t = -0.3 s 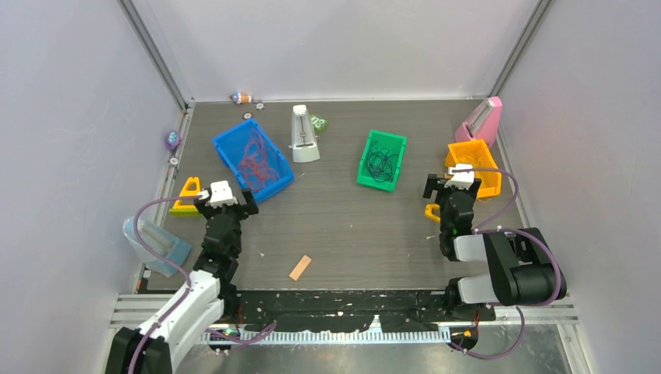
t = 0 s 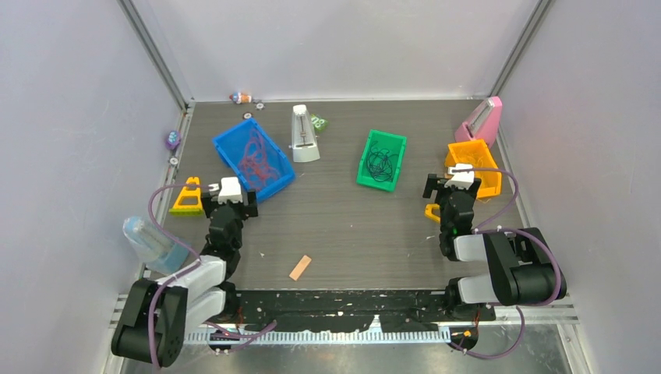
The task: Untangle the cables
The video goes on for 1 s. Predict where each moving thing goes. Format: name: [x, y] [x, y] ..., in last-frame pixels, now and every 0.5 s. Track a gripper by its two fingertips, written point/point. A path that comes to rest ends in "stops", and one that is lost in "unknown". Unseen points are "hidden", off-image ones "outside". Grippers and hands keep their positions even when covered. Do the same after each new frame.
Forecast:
robot's left gripper: [215, 195]/[247, 193] [218, 182]/[249, 182] [220, 182]/[250, 182]

